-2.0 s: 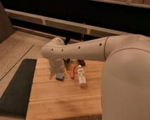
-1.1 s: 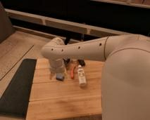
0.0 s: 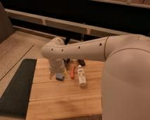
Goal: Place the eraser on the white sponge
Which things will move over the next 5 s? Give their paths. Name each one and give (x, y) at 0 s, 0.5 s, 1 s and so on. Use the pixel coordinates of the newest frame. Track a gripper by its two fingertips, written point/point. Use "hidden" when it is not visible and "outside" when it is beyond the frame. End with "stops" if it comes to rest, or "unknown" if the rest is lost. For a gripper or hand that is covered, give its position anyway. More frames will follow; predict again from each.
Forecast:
robot's right gripper: (52, 79)/(67, 77) (58, 71)/(72, 68) (63, 59)/(76, 55) (67, 62)/(79, 59) (76, 58)/(88, 55) (79, 57)/(91, 54) (80, 57)/(92, 53) (81, 59)/(92, 54) (82, 61)/(92, 57) (83, 62)/(92, 57) (81, 62)/(90, 58)

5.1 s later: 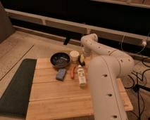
black eraser: (81, 61) (81, 61) (81, 61) (81, 61) (82, 61) (82, 61) (82, 60) hidden hidden (60, 67) (60, 68)
robot's right gripper: (81, 63)/(89, 59) (80, 64)/(88, 60) (79, 63)/(87, 59) (79, 63)/(87, 58) (79, 65)/(87, 60) (81, 63)/(83, 61) (88, 60)/(89, 59) (88, 57)/(89, 57) (70, 63)/(71, 62) (62, 69)/(63, 68) (62, 69)/(63, 68)

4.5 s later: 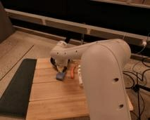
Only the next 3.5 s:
black eraser: (60, 67) (60, 68) (59, 69) (58, 70) (59, 72) (60, 73) stops
robot's right gripper: (62, 69)/(63, 68) (62, 69)/(63, 68) (61, 70)/(61, 69) (60, 72)/(60, 71) (60, 74)/(61, 73) (62, 75)/(63, 74) (59, 79)/(64, 70) (58, 80)/(64, 68)

